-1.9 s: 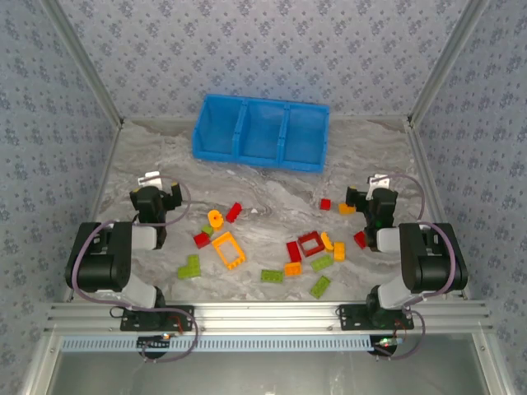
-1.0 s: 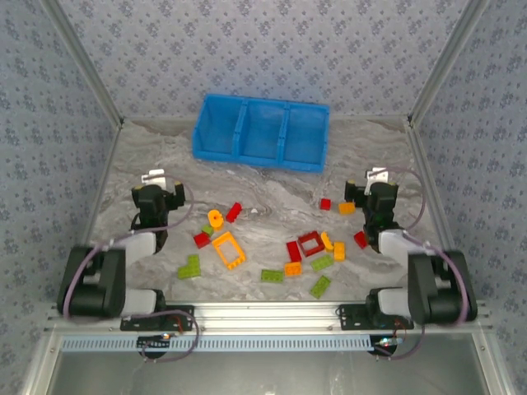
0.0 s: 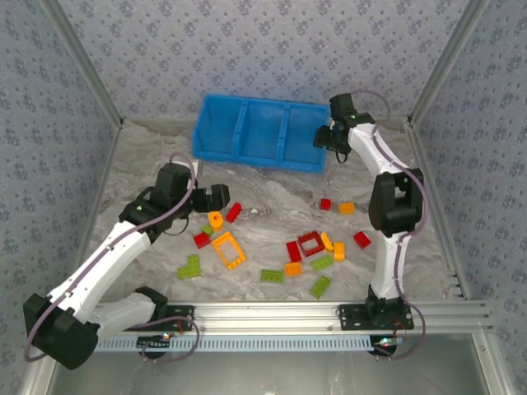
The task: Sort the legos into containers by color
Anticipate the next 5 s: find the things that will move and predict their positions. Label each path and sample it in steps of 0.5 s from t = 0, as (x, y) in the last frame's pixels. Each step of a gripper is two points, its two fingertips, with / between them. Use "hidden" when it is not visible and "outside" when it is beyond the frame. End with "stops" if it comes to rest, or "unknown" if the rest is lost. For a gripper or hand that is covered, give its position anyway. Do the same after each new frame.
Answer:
blue three-compartment bin: (261, 133) (260, 135) (258, 150) (261, 158) stops
robot's left gripper: (196, 195)/(224, 192) (190, 201)/(219, 199) (183, 204)/(213, 201) (184, 205)/(213, 201) (194, 205)/(223, 203) (229, 217)/(258, 225) (238, 217)/(267, 225) stops
robot's right gripper: (320, 143)/(336, 148) (322, 149)/(325, 150) (321, 167)/(324, 167) (326, 173)/(329, 173) (328, 174)/(344, 175) (323, 212)/(340, 215) (318, 211)/(333, 214) (322, 206)/(330, 207) (321, 204)/(335, 206) (318, 203)/(333, 206) (318, 196)/(331, 198)

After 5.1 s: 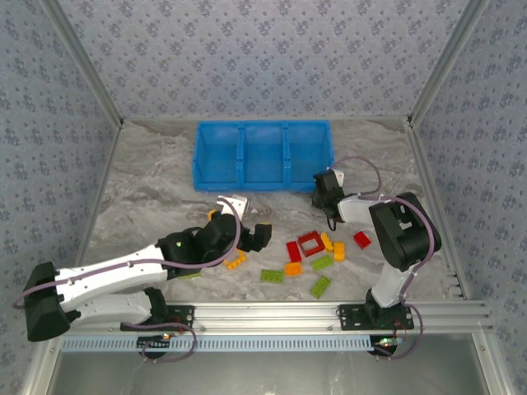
orange window frame piece: (229, 250) (229, 250) (229, 250) (229, 250) (229, 250) (229, 250) (229, 250) (229, 250) (226, 238) (219, 207) (218, 168)
robot's left gripper: (237, 216)/(266, 224) (236, 216)/(266, 224) (240, 203)/(272, 209) (267, 208)/(296, 220) (282, 212)/(312, 226) (231, 218)/(264, 218) (196, 258)/(215, 249) (211, 260)/(223, 253) (217, 259)/(222, 257) (215, 244)/(215, 244) (202, 161)/(203, 161)
robot's right gripper: (319, 195)/(330, 197) (325, 205)/(333, 207) (305, 167)/(313, 168) (301, 172)/(308, 174) (299, 173)/(312, 175) (313, 158)/(329, 161) (271, 252)/(285, 244) (269, 252)/(284, 245) (268, 253)/(283, 246) (260, 245)/(275, 237) (228, 197)/(247, 188)

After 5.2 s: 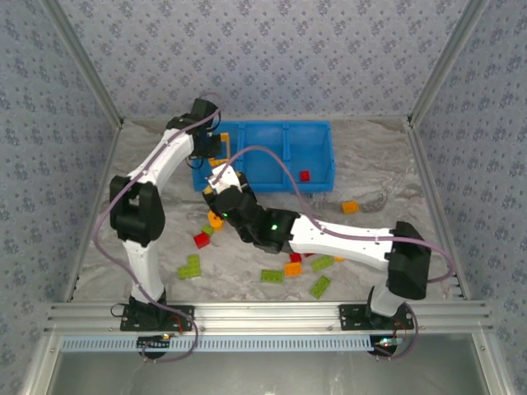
orange window frame piece: (218, 150) (225, 148) (227, 150) stops
robot's left gripper: (210, 153)/(210, 153) (217, 149)/(218, 149) (220, 152)/(220, 152) (220, 152)/(221, 152) (218, 151)/(229, 151) (215, 145)/(236, 144) (244, 226)/(265, 234) (247, 235)/(267, 240) stops
robot's right gripper: (212, 187)/(231, 176) (198, 186)/(217, 175) (203, 188)/(223, 178) (206, 191)/(225, 182) (220, 193)/(240, 184) (294, 196)/(312, 193) (319, 225)/(332, 223) (313, 238)/(322, 236) (313, 230)/(320, 228) stops

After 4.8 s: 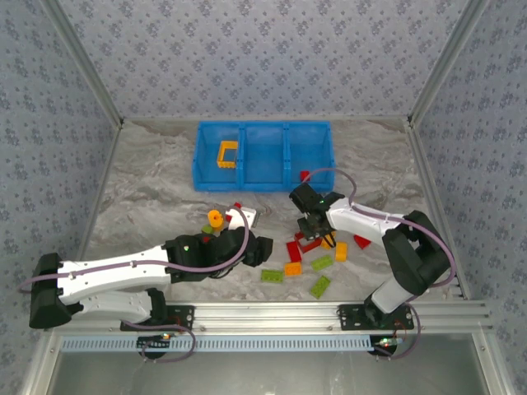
red window frame piece: (308, 240) (304, 232) (271, 179) (261, 159) (260, 149) (258, 136) (294, 129) (303, 146) (301, 152) stops
robot's left gripper: (247, 235)/(268, 240) (245, 231)/(266, 236) (230, 178)/(255, 178) (218, 156)/(242, 153) (222, 153)/(246, 151) (223, 157)/(246, 155) (241, 158)/(263, 157) (270, 156)/(292, 157) (275, 159)/(296, 161) (270, 161)/(293, 162) (206, 205)/(230, 203)
robot's right gripper: (313, 231)/(318, 229) (312, 224)/(313, 224) (277, 167)/(278, 167) (271, 148)/(271, 148) (267, 147)/(268, 147) (265, 145)/(266, 145) (312, 117)/(313, 117) (309, 143)/(310, 143) (308, 147)/(309, 147) (305, 137)/(316, 138) (288, 152)/(308, 149)

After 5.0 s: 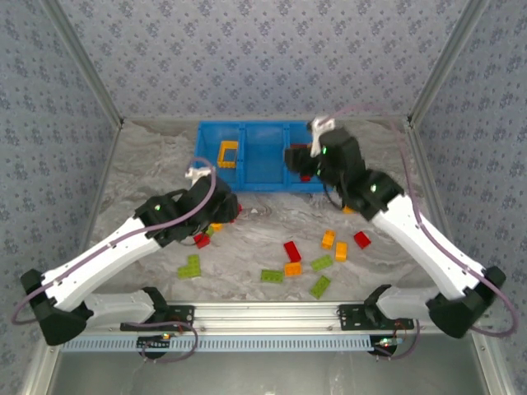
lime green rectangular brick: (194, 266) (194, 266) (194, 266) (196, 265) (240, 209) (265, 168) (272, 171) stops
robot's left gripper: (207, 204)/(231, 202) (181, 256)/(203, 251) (185, 262)/(202, 259) (192, 261)/(201, 259) (229, 209)/(238, 208) (265, 160)/(273, 160) (263, 165)/(277, 165) (259, 149)/(278, 148) (278, 210)/(298, 218) (285, 233)/(305, 242) (297, 242)/(314, 254)
robot's right gripper: (290, 150)/(309, 147) (243, 268)/(259, 254) (228, 279)/(242, 264) (227, 277)/(241, 263) (258, 225)/(277, 216) (296, 188)/(318, 186) (299, 191)/(320, 190) (316, 195)/(339, 195) (360, 221)/(381, 232) (356, 229)/(375, 248) (355, 233)/(369, 248)

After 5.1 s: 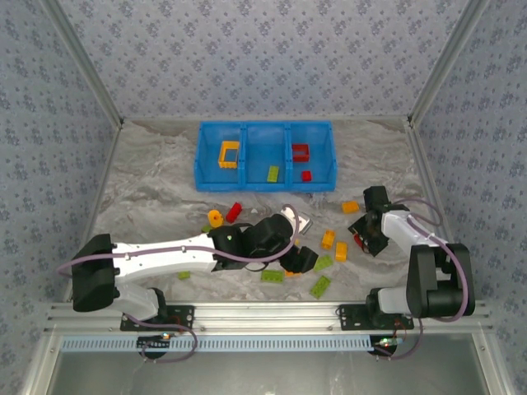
red sloped brick: (361, 239) (359, 235) hidden hidden hidden hidden (322, 181) stops
robot's left gripper: (297, 244)/(315, 256) (293, 239)/(311, 251) (248, 206)/(271, 212) (244, 207)/(267, 213) (238, 210)/(261, 214) (198, 218)/(219, 212) (202, 218)/(222, 212) (208, 217)/(224, 212) (211, 217)/(225, 213) (211, 218)/(223, 215) (207, 207)/(218, 205)
robot's right gripper: (356, 234)/(369, 248) (352, 230)/(363, 239) (310, 172)/(323, 176) (312, 166)/(324, 169) (307, 170)/(326, 174) (283, 167)/(307, 167) (246, 242)/(265, 228) (244, 241)/(263, 228) (244, 241)/(262, 228) (243, 242)/(262, 229) (242, 237)/(261, 224)

